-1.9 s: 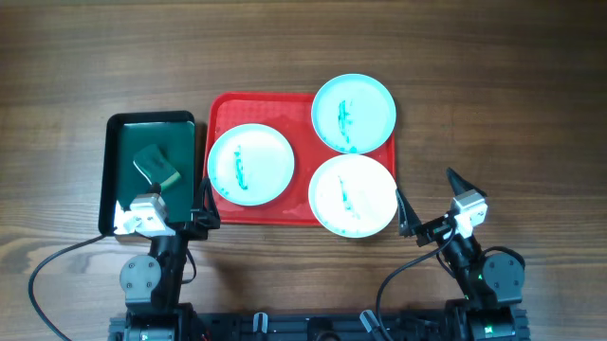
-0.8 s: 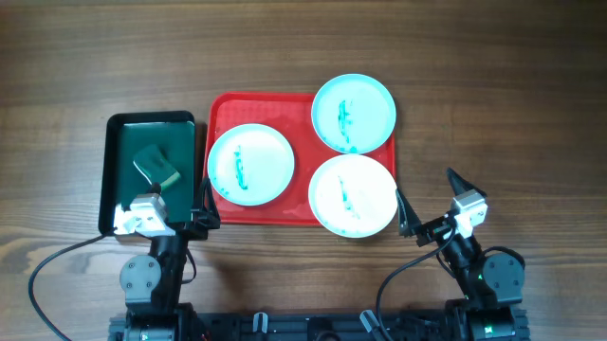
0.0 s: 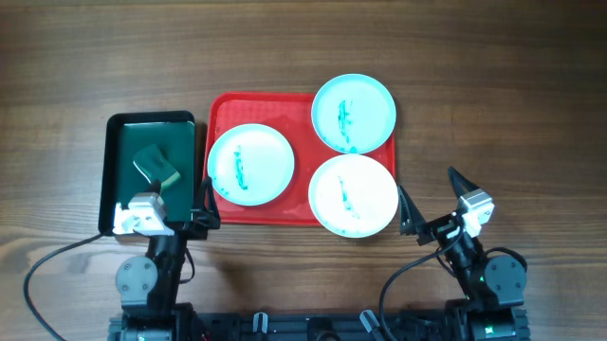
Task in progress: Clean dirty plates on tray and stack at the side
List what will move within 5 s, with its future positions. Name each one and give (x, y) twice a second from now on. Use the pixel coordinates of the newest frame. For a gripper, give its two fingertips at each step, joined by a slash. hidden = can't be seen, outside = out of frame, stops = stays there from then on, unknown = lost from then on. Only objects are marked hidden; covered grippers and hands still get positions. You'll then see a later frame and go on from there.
robot's left gripper: (157, 181)/(202, 173) (146, 143)/(194, 128) (164, 111)/(210, 96) (153, 133)/(187, 109) (126, 179)/(156, 154) (125, 175)/(156, 149) (142, 170)/(156, 155) (151, 178)/(161, 168) (154, 177)/(165, 167) (158, 171)/(168, 162) (157, 176)/(165, 168)
robot's right gripper: (401, 187)/(448, 168) (400, 148)/(449, 128) (384, 101)/(428, 91) (311, 118)/(349, 115) (284, 152)/(305, 151) (288, 155)/(289, 155) stops

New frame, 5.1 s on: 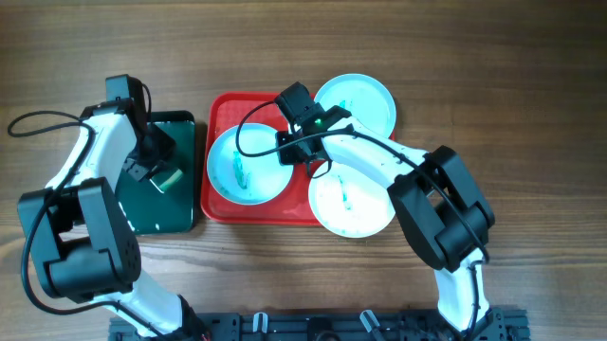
green sponge: (160, 170) (162, 170) (171, 133) (227, 168) (251, 162) (246, 147) (246, 149) (253, 155) (259, 167) (235, 171) (247, 149)
robot's left gripper: (156, 175)/(164, 167) (161, 173)/(161, 173) (170, 127)/(170, 127) (231, 165)/(231, 165) (271, 181)/(271, 181) (234, 153)/(234, 153) (275, 159)/(275, 159) (234, 180)/(234, 180) (270, 148)/(270, 148) (230, 182)/(230, 182) (241, 149)/(241, 149)

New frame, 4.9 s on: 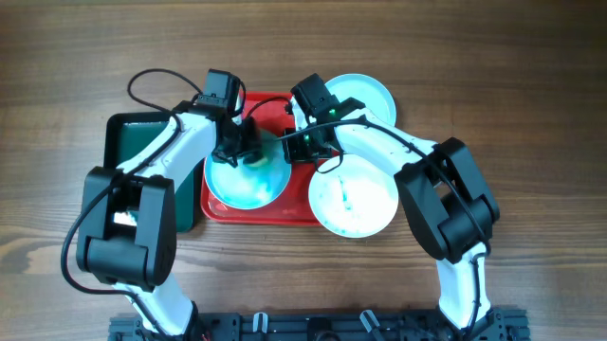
green sponge: (254, 153) (216, 133) (185, 117) (185, 117) (185, 117) stops
light blue plate: (248, 169) (260, 153) (273, 135) (285, 110) (295, 121) (354, 131) (412, 142) (459, 150) stops
white plate: (353, 195) (353, 195) (353, 195) (353, 195) (353, 195) (353, 195) (353, 195) (353, 196) (353, 199) (349, 201) (300, 181)
robot's left gripper: (251, 148)/(251, 148) (199, 108)/(199, 108) (176, 106)/(176, 105) stops
robot's right gripper: (286, 159)/(286, 159) (290, 160)/(290, 160) (312, 127)/(313, 127) (310, 111)/(310, 111) (294, 131)/(294, 131) (392, 97)/(392, 98) (515, 145)/(515, 145) (470, 155)/(478, 161) (391, 196)/(402, 198) (391, 209)/(391, 209) (313, 166)/(314, 167)

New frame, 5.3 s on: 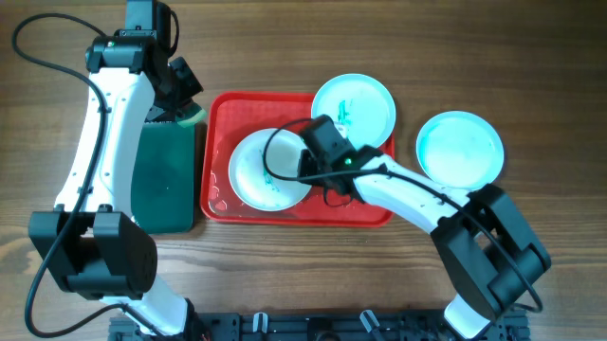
green sponge: (189, 114) (189, 114) (223, 138) (249, 170) (250, 165) (248, 165) (244, 174) (239, 183) (238, 181) (248, 173) (282, 173)
white plate: (270, 170) (266, 169) (261, 160) (261, 166) (260, 166) (259, 168) (258, 174) (257, 180) (256, 179) (256, 174) (261, 170)
robot's left gripper: (180, 103)/(180, 103) (180, 103)/(181, 103) (216, 127)/(216, 127) (247, 160)/(247, 160) (269, 167)/(269, 167) (228, 179)/(229, 179) (274, 169)/(274, 169) (235, 171)/(235, 171) (273, 177)/(273, 177) (230, 176)/(230, 176) (293, 164)/(293, 164)
robot's right gripper: (303, 169)/(314, 171) (301, 160)/(306, 159) (300, 164)/(301, 164) (300, 165)/(300, 165) (299, 165)/(300, 165) (298, 167)/(298, 167) (296, 167)/(296, 167) (293, 170)/(293, 170) (296, 169)/(296, 169) (295, 169)/(295, 169) (302, 165)/(302, 165)

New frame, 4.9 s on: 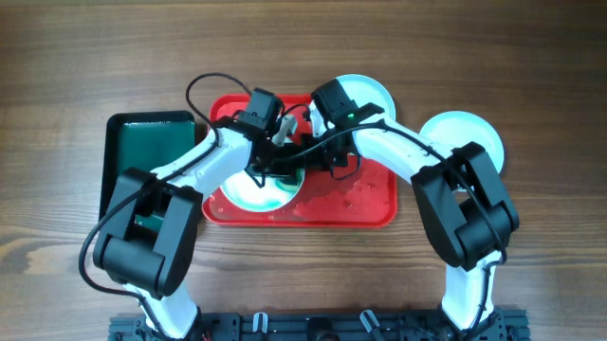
green sponge: (287, 177) (266, 174) (266, 173) (271, 153) (254, 168) (237, 182) (232, 165) (231, 141) (230, 126) stops
white plate: (261, 171) (260, 171) (259, 174) (258, 171) (257, 175) (256, 179) (263, 177) (272, 174) (287, 163) (311, 139) (317, 132)
robot's left gripper: (294, 168)/(294, 168) (233, 156)/(233, 156) (286, 177)/(286, 177) (239, 163)/(239, 163) (278, 179)/(278, 179) (230, 173)/(230, 173) (281, 165)/(281, 165) (229, 120)/(229, 120) (223, 115)/(223, 115) stops
robot's right gripper: (300, 167)/(300, 167) (298, 167)/(298, 167) (298, 169)/(299, 169) (297, 169)/(297, 169) (297, 170)/(297, 170) (297, 170)/(297, 170) (298, 170)/(298, 170) (298, 170)/(298, 170) (338, 146)/(339, 146) (341, 132)/(341, 132) (342, 127)/(343, 127)

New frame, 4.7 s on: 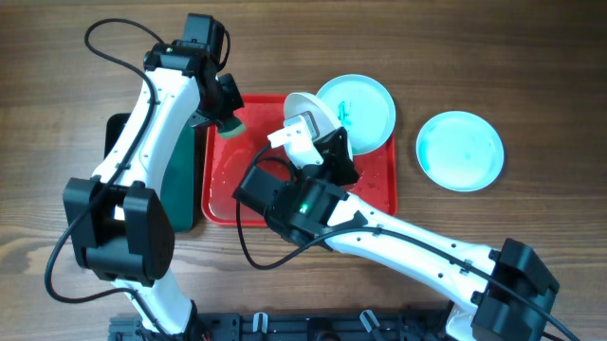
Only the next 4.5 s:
white plate: (318, 134) (317, 132) (288, 177) (278, 201) (342, 154) (408, 152) (460, 150) stops
robot's right gripper: (342, 129)/(342, 129) (338, 129)/(338, 129) (337, 128)/(338, 128) (287, 185)/(287, 185) (406, 135)/(406, 135) (492, 164)/(492, 164) (478, 154)/(495, 169) (380, 125)/(401, 132) (371, 148)/(375, 149) (341, 177)/(341, 177)

